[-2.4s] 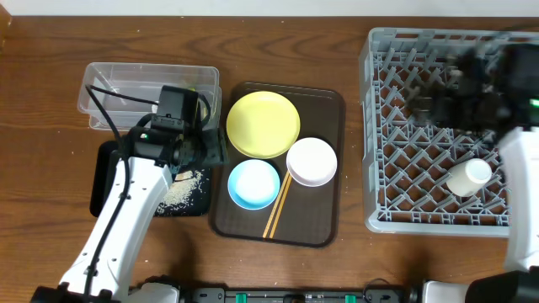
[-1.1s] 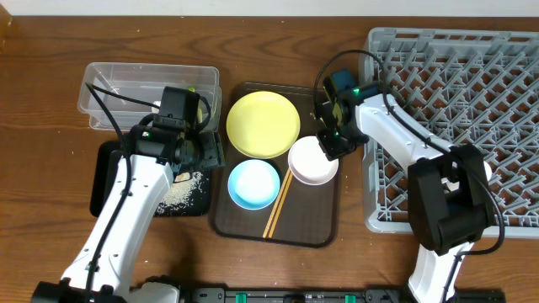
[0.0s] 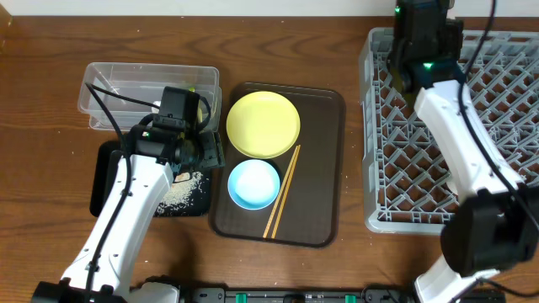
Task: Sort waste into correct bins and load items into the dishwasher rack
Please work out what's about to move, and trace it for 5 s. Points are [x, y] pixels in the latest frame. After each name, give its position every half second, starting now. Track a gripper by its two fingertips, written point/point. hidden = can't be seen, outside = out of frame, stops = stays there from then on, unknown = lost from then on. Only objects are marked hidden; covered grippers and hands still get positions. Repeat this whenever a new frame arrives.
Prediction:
pink bowl: hidden [442, 41] [436, 52] [426, 64] hidden [412, 70] stops
light blue bowl: [253, 184] [253, 184] [253, 184] [253, 184] [253, 184] [254, 184] [257, 183] [266, 166] [284, 132] hidden hidden
robot's left gripper: [190, 159]/[218, 153] [190, 159]/[218, 154] [190, 159]/[218, 153] [190, 160]/[218, 153] [188, 162]/[217, 154] [150, 179]/[183, 156] [148, 184]/[180, 161] stops
robot's right gripper: [452, 26]/[452, 26] [461, 49]/[461, 49] [453, 65]/[453, 65] [416, 77]/[440, 74] [363, 64]/[397, 61] [278, 148]/[303, 136] [275, 174]/[282, 169] [279, 173]/[279, 173] [300, 129]/[300, 129] [447, 46]/[447, 46] [527, 65]/[527, 65]

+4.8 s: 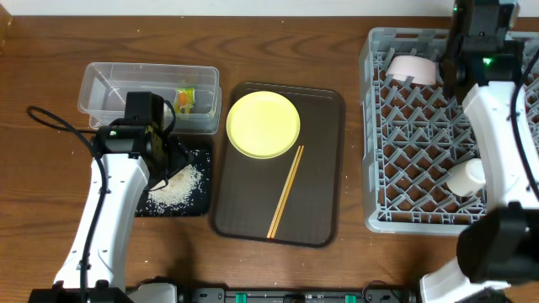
light blue bowl: hidden [508, 79] [493, 77] [474, 85] [458, 98] stops
wooden chopstick: [287, 192] [287, 192] [287, 192] [287, 192] [287, 192] [287, 192] [287, 192] [287, 192] [287, 192] [287, 192] [298, 193]
robot's right gripper: [515, 58]/[515, 58] [525, 74]/[525, 74] [508, 79]/[508, 79] [470, 95]/[482, 94] [417, 75]/[449, 78] [312, 120]/[335, 116] [292, 178]/[317, 175] [284, 197]/[308, 195] [287, 193]/[310, 193] [286, 191]/[309, 191] [295, 193]/[311, 193]

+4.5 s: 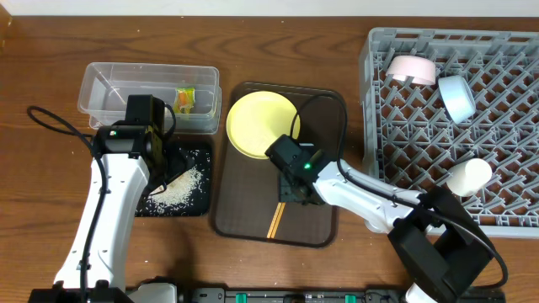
wooden chopstick: [287, 192] [299, 193] [308, 193] [349, 159] [383, 153] [386, 163] stops
wooden chopstick: [284, 192] [282, 192] [280, 191] [280, 191] [280, 191] [280, 191] [280, 191] [280, 191] [307, 177] [342, 159] [377, 142]
robot's right gripper: [287, 191]/[310, 192] [296, 193]/[310, 193] [306, 193]/[306, 193] [348, 153]/[348, 153] [390, 152]/[390, 152] [375, 145]/[393, 145] [312, 135]/[333, 132] [271, 190]/[291, 187] [288, 196]/[290, 196] [320, 154]/[320, 154] [381, 138]/[381, 138]

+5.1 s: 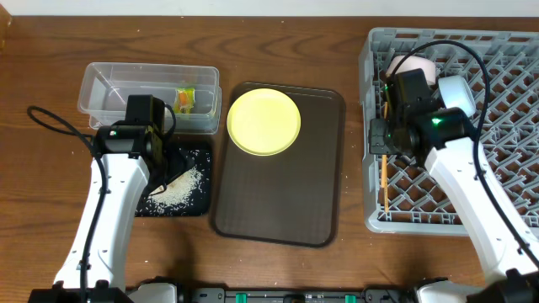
wooden chopstick: [384, 138] [383, 149] [384, 158] stops
yellow plate: [264, 122] [264, 122] [264, 122] [264, 122] [264, 122] [264, 122] [263, 122] [262, 127] [261, 132] [260, 138] [192, 141]
clear plastic bin: [149, 97] [149, 97] [149, 97] [149, 97] [149, 97] [149, 97] [149, 97] [149, 97] [149, 97] [149, 97] [121, 93]
robot's left gripper: [143, 193]/[179, 167] [143, 193]/[179, 167] [143, 193]/[179, 167] [144, 186]/[183, 164] [199, 139]/[239, 135] [252, 105]/[291, 110] [274, 125]/[309, 133] [289, 145]/[305, 149] [295, 158]/[296, 158] [293, 141]/[293, 141] [215, 124]/[216, 124]
robot's right gripper: [385, 139]/[385, 139] [380, 147]/[381, 147] [374, 148]/[389, 147] [380, 135]/[415, 141] [391, 127]/[433, 135] [391, 128]/[433, 135] [391, 129]/[432, 136] stops

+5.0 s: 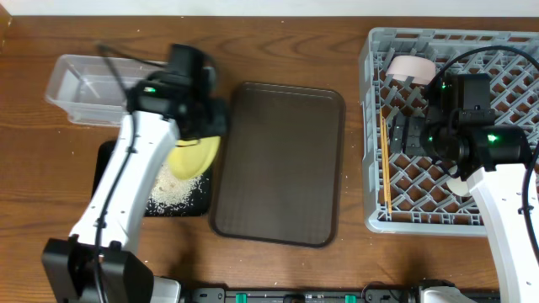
yellow plate: [192, 141] [203, 140] [264, 135] [277, 140] [278, 146] [278, 146] [281, 157] [312, 103] [420, 83] [432, 93] [420, 111]
clear plastic bin: [121, 93] [110, 92] stops
robot's left gripper: [215, 124]/[216, 124] [231, 125]/[232, 125] [297, 126]/[298, 126] [304, 140]/[313, 143] [238, 125]/[261, 125] [177, 137]/[203, 129] stops
robot's right gripper: [390, 133]/[433, 137] [390, 130]/[433, 134] [391, 129]/[433, 133] [387, 119]/[427, 123] [331, 112]/[366, 106] [308, 147]/[327, 143] [315, 150]/[315, 150] [361, 92]/[361, 92] [483, 82]/[483, 82] [483, 97]/[483, 97] [434, 102]/[459, 103]

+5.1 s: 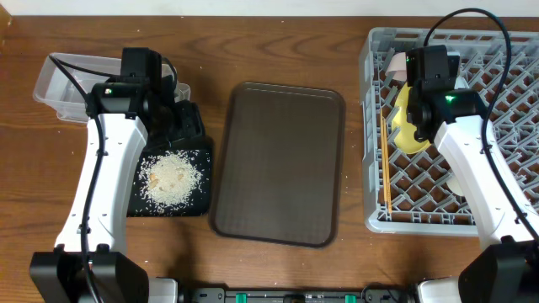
robot's left gripper: [177, 137]/[203, 128] [173, 137]/[207, 127] [162, 167]/[200, 161] [164, 188]/[202, 184] [157, 186]/[198, 184] stops
robot's right gripper: [430, 104]/[459, 105] [408, 113]/[455, 122] [390, 136]/[433, 145] [378, 177]/[422, 178] [381, 200]/[425, 200] [381, 200]/[425, 200] [392, 194]/[440, 192] [391, 188]/[439, 182] [382, 172]/[430, 161] [382, 177]/[428, 168] [384, 176]/[431, 169]

